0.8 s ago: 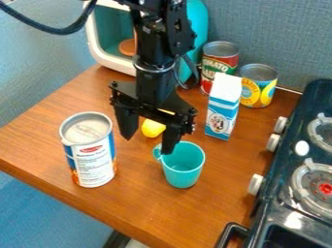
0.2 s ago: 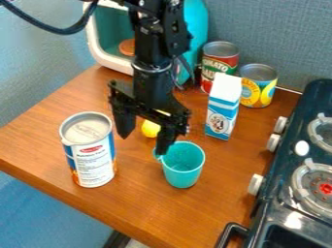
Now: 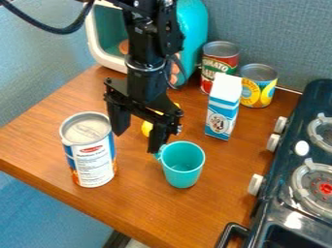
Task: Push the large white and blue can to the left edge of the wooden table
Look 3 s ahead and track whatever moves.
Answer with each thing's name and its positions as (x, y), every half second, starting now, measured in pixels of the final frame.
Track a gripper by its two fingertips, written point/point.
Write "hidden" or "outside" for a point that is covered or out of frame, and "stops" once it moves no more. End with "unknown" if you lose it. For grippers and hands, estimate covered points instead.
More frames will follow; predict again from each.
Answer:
large white and blue can: (89, 149) (85, 149) (68, 141) (50, 133) (40, 128) (33, 125) (33, 125)
black robot gripper: (118, 135)/(152, 152) (109, 151)/(141, 169) (88, 149)/(119, 168) (70, 135)/(100, 155) (58, 125)/(89, 144) (59, 114)/(91, 130) (86, 97)/(117, 110)

